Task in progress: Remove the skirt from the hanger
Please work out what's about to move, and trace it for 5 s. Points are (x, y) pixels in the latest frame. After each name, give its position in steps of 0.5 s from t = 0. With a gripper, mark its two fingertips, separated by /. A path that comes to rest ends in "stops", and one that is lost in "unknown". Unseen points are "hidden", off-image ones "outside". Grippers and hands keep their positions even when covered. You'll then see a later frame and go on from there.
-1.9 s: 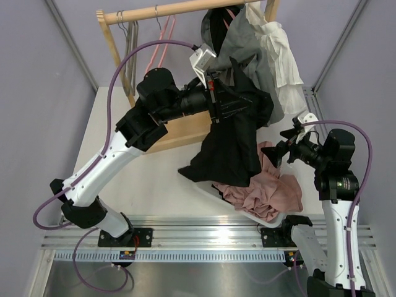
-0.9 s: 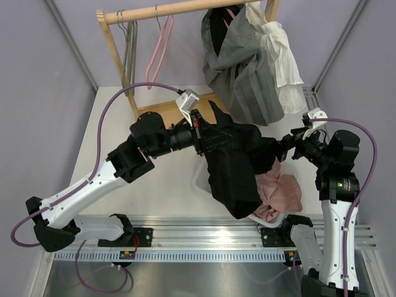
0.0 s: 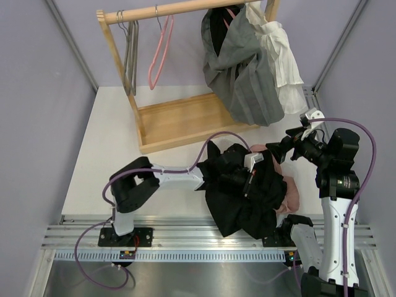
black skirt: (244, 192) (242, 189) (242, 187) (242, 187) (242, 187) (246, 182) (252, 176) (254, 175) stops
robot's left gripper: (262, 199)/(263, 199) (254, 191)/(263, 195) (247, 155)/(259, 166) (183, 152)/(201, 161) (163, 162)/(182, 166) (164, 163)/(184, 168) (164, 162)/(184, 167) (167, 163)/(186, 168) (165, 162)/(183, 168) (167, 160)/(186, 167) (177, 147)/(196, 155)
robot's right gripper: (267, 144)/(286, 131) (265, 147)/(282, 134) (264, 150)/(280, 133) (244, 194)/(243, 170) (234, 203)/(230, 186) (246, 169)/(246, 169) (259, 177)/(259, 177) (261, 176)/(264, 169) (262, 158)/(268, 146) (242, 177)/(243, 173) (250, 188)/(252, 185)

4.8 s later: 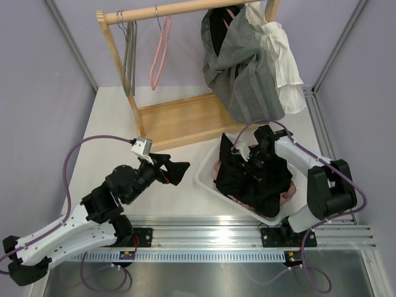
grey pleated skirt: (240, 69) (240, 69) (240, 69) (240, 69) (240, 69) (236, 66) (234, 62) (237, 65) (241, 68) stops
robot's left gripper: (171, 155)/(189, 162) (188, 127)/(208, 135) (221, 68)/(245, 68) (208, 99)/(229, 105) (196, 122)/(216, 130) (192, 130)/(211, 139) (189, 134)/(208, 142) (187, 135)/(205, 143) (186, 136)/(204, 144) (196, 120)/(216, 127) (200, 126)/(218, 135)
robot's right gripper: (248, 188)/(250, 185) (250, 181)/(255, 174) (254, 175)/(258, 162) (258, 93)/(276, 77) (241, 51)/(265, 42) (237, 52)/(252, 47) (238, 53)/(247, 50) (236, 49)/(245, 46) (240, 35)/(249, 31) (240, 45)/(249, 41) (237, 37)/(255, 29)

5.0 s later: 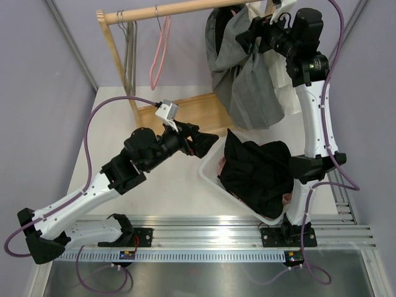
grey pleated skirt: (242, 69) (235, 66) (234, 64) (232, 63) (230, 64) (231, 67) (238, 68) (241, 68) (239, 67) (232, 63) (233, 61)
robot's left gripper: (199, 127)/(218, 135) (196, 130)/(215, 138) (195, 131)/(214, 138) (194, 133)/(213, 140) (194, 135)/(212, 142) (191, 135)/(210, 141) (191, 135)/(210, 141) (191, 137)/(210, 142) (190, 138)/(208, 144) stops
robot's right gripper: (236, 37)/(254, 30) (228, 32)/(248, 26) (221, 32)/(240, 32) (223, 27)/(240, 31) (217, 28)/(232, 34) (220, 28)/(233, 36) (231, 30)/(249, 37) (241, 20)/(264, 23) (224, 22)/(245, 24) (228, 26)/(242, 27) (236, 26)/(241, 26)

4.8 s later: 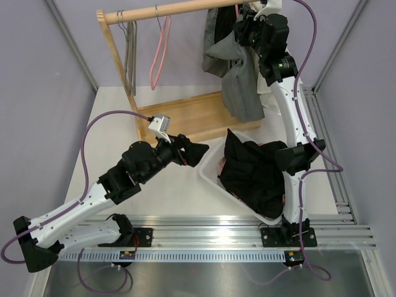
grey pleated skirt: (234, 61) (233, 61) (232, 61) (233, 61) (236, 85) (244, 112) (238, 142) (238, 146) (238, 148) (240, 150) (234, 142)
pink hanger: (239, 28) (237, 28) (236, 28) (237, 27) (234, 60) (239, 95) (226, 128) (224, 132) (220, 138) (216, 144) (221, 114)
white ruffled skirt: (271, 59) (271, 59) (271, 59) (271, 59) (263, 55) stops
robot's left gripper: (190, 139)/(208, 145) (190, 140)/(208, 145) (190, 140)/(208, 145) (190, 140)/(208, 145) (190, 138)/(209, 143) (182, 136)/(203, 139) (174, 135)/(196, 136) (177, 136)/(182, 136) (168, 128)/(168, 128) (171, 135)/(171, 135) (167, 148)/(181, 150)
robot's right gripper: (234, 26)/(240, 26) (238, 25)/(241, 25) (235, 26)/(238, 25) (238, 20)/(240, 20) (235, 57)/(237, 56) (243, 94)/(245, 92) (231, 132)/(232, 129) (230, 132)/(231, 130) (234, 137)/(235, 135) (237, 145)/(237, 142) (240, 117)/(241, 115)

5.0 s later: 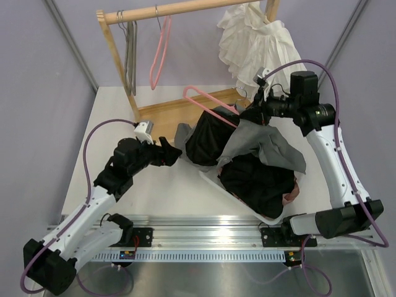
grey pleated skirt: (234, 141) (239, 150) (236, 153) (233, 156) (228, 154) (226, 144) (225, 142) stops
pink hanger: (222, 111) (219, 127) (214, 140) (209, 151) (194, 152) (173, 156) (164, 143) (171, 131) (195, 137) (211, 162) (210, 165)
robot's left gripper: (166, 148)/(181, 151) (169, 137)/(186, 154) (183, 137)/(196, 158) (192, 157)/(193, 158) (176, 163)/(177, 164) (160, 171)/(161, 171) (141, 172)/(142, 172) (151, 150)/(152, 150) (176, 156)/(176, 156) (189, 172)/(189, 173) (187, 173)/(187, 173)
robot's right gripper: (240, 116)/(241, 114) (241, 126)/(242, 124) (234, 147)/(234, 146) (225, 144)/(225, 142) (227, 143)/(223, 129) (226, 122)/(226, 120) (225, 109)/(226, 108) (215, 125)/(220, 118) (248, 128)/(254, 104) (244, 140)/(241, 113) (235, 157)/(228, 135)

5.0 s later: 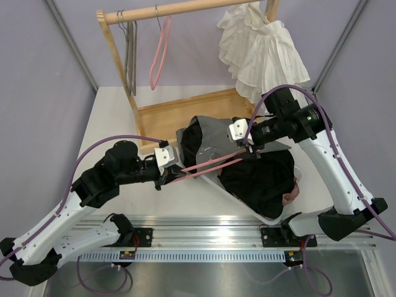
pink hanger: (210, 165) (207, 163) (204, 161) (209, 149) (222, 103) (224, 50) (215, 37) (209, 34) (211, 36) (217, 37) (212, 40)
robot's left gripper: (187, 172)/(187, 173) (184, 172)/(184, 172) (182, 171)/(182, 171) (173, 150)/(185, 174) (151, 144)/(170, 164) (155, 152)/(173, 168) (154, 157)/(172, 170) (157, 156)/(175, 169) (163, 156)/(181, 169) (176, 156)/(193, 169) (196, 152)/(214, 162)
robot's right gripper: (234, 157)/(228, 137) (234, 155)/(230, 141) (233, 153)/(231, 147) (235, 150)/(234, 150) (248, 120)/(248, 120) (230, 66)/(230, 66) (214, 53)/(214, 53) (209, 56)/(212, 54) (208, 69)/(229, 57) (225, 64)/(249, 49) (242, 114)/(259, 92)

